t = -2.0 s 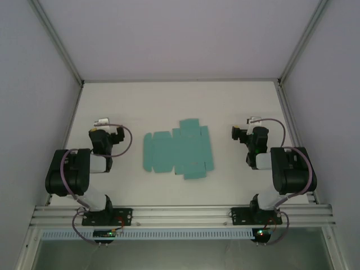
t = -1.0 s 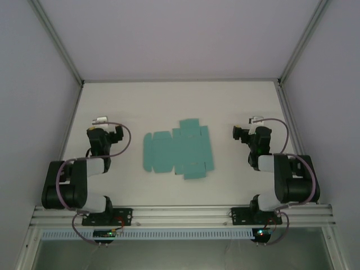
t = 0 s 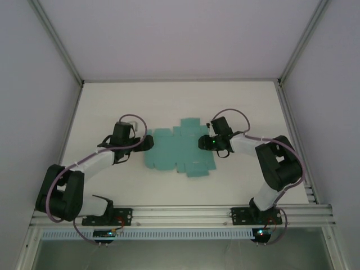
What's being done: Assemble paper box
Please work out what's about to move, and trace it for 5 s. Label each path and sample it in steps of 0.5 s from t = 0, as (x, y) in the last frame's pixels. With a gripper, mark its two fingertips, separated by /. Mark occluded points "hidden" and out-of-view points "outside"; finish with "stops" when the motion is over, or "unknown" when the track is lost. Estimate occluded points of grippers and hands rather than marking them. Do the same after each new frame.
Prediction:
teal paper box: (181, 148) (181, 143) (180, 135) (178, 120) (179, 120) (178, 123) (179, 144) (177, 148) stops
robot's left gripper: (133, 141)/(151, 139) (148, 143)/(158, 141) (155, 138)/(155, 138) (148, 123)/(148, 123) (147, 123)/(147, 123) (134, 133)/(144, 128) (137, 140)/(150, 135) (171, 113)/(182, 110) (168, 113)/(175, 111) (178, 120)/(182, 120) (174, 118)/(185, 118)
robot's right gripper: (201, 144)/(207, 144) (201, 139)/(206, 140) (203, 140)/(211, 141) (214, 133)/(225, 134) (212, 128)/(215, 128) (211, 129)/(211, 129) (208, 137)/(208, 137) (203, 133)/(203, 133) (201, 137)/(201, 137) stops

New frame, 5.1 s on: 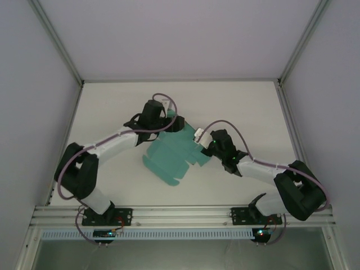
teal paper box: (175, 149) (177, 145) (178, 147) (181, 144) (185, 142) (188, 140) (188, 140) (189, 141) (191, 139) (193, 138) (193, 138)
robot's left gripper: (170, 118)/(183, 119) (133, 133)/(151, 130) (149, 133)/(166, 133) (154, 135)/(172, 137) (140, 128)/(158, 128) (128, 129)/(145, 125) (142, 126)/(156, 125) (159, 125)/(169, 126) (159, 126)/(170, 128) (168, 118)/(177, 119) (173, 117)/(184, 118)
robot's right gripper: (202, 135)/(202, 135) (204, 131)/(205, 131) (204, 131)/(204, 131) (202, 134)/(202, 133) (203, 123)/(203, 123) (195, 121)/(195, 121) (194, 122)/(194, 122) (196, 122)/(196, 122) (199, 121)/(199, 121) (202, 118)/(202, 118) (204, 118)/(204, 118)

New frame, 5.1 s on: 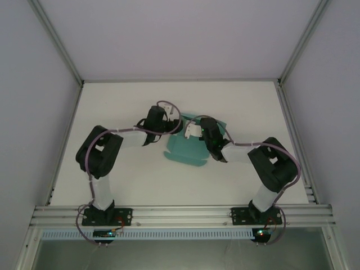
teal paper box: (193, 138) (188, 143) (185, 145) (183, 145) (181, 145) (179, 146) (180, 147) (180, 148) (180, 148) stops
robot's left gripper: (172, 120)/(182, 121) (162, 134)/(173, 137) (161, 131)/(170, 133) (167, 127)/(168, 128) (165, 126)/(167, 126) (167, 127)/(167, 127) (171, 129)/(172, 129) (174, 130)/(175, 130) (171, 131)/(175, 132) (169, 129)/(170, 129) (163, 129)/(164, 129)
robot's right gripper: (204, 119)/(204, 119) (196, 124)/(196, 124) (192, 126)/(192, 126) (191, 127)/(191, 127) (191, 126)/(191, 126) (191, 131)/(191, 127) (195, 134)/(210, 118) (184, 116)/(200, 107) (179, 122)/(194, 112) (176, 123)/(192, 111) (192, 126)/(211, 117)

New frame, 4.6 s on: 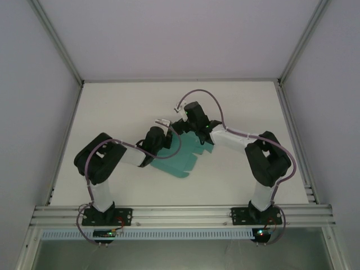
teal paper box: (179, 148) (177, 147) (176, 145) (176, 144) (177, 143) (176, 142) (175, 143) (174, 145) (171, 146) (173, 143) (176, 141)
robot's left gripper: (169, 129)/(169, 129) (162, 127)/(163, 127) (163, 130)/(164, 130) (161, 129)/(162, 129) (159, 127)/(160, 127) (159, 128)/(160, 128) (158, 129)/(159, 129) (160, 129)/(160, 129) (161, 129)/(161, 130) (161, 130)/(162, 130) (162, 127)/(162, 127)
robot's right gripper: (177, 122)/(192, 111) (197, 126)/(217, 119) (195, 130)/(214, 124) (197, 127)/(217, 123) (210, 141)/(230, 138) (191, 129)/(210, 124) (198, 132)/(217, 126) (223, 133)/(238, 132) (191, 141)/(197, 135) (188, 128)/(190, 127) (193, 122)/(194, 122)

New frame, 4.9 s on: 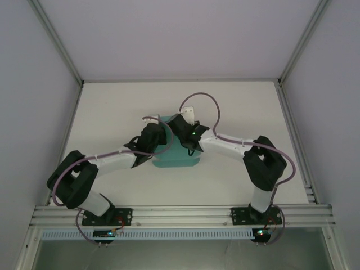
teal paper box: (175, 141) (179, 141) (181, 141) (182, 141) (185, 139) (181, 139) (178, 140) (178, 140) (183, 138) stops
robot's left gripper: (160, 127)/(161, 127) (163, 129)/(164, 129) (163, 130)/(164, 130) (164, 129)/(164, 129) (166, 128)/(167, 128) (163, 127)/(164, 127) (162, 123)/(163, 123) (162, 125)/(163, 125) (164, 126)/(164, 126) (168, 125)/(169, 125) (170, 126)/(170, 126)
robot's right gripper: (191, 122)/(192, 122) (194, 125)/(195, 125) (194, 125)/(200, 124) (196, 124)/(197, 124) (200, 122)/(201, 122) (193, 127)/(209, 122) (196, 128)/(214, 121) (190, 128)/(198, 126) (197, 124)/(197, 124) (202, 121)/(203, 121) (203, 122)/(204, 123)

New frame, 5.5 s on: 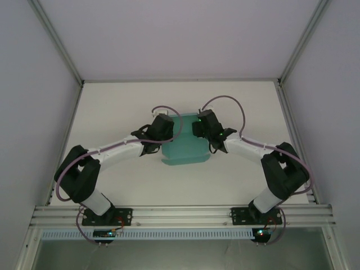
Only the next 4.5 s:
teal paper box: (185, 138) (182, 139) (186, 139) (191, 137) (194, 138) (188, 139) (177, 152) (172, 160) (176, 156) (179, 154)
robot's left gripper: (165, 126)/(166, 126) (163, 127)/(163, 127) (165, 127)/(166, 127) (172, 126)/(173, 126) (175, 125)/(176, 125) (168, 126)/(169, 126) (173, 127)/(174, 127) (175, 145)/(175, 146) (181, 145)/(181, 146) (180, 142)/(180, 143)
robot's right gripper: (198, 124)/(208, 122) (195, 126)/(209, 123) (197, 123)/(200, 123) (206, 122)/(206, 123) (209, 121)/(210, 121) (193, 129)/(211, 123) (212, 127)/(232, 124) (234, 141)/(255, 144) (236, 144)/(256, 149) (238, 147)/(257, 152)

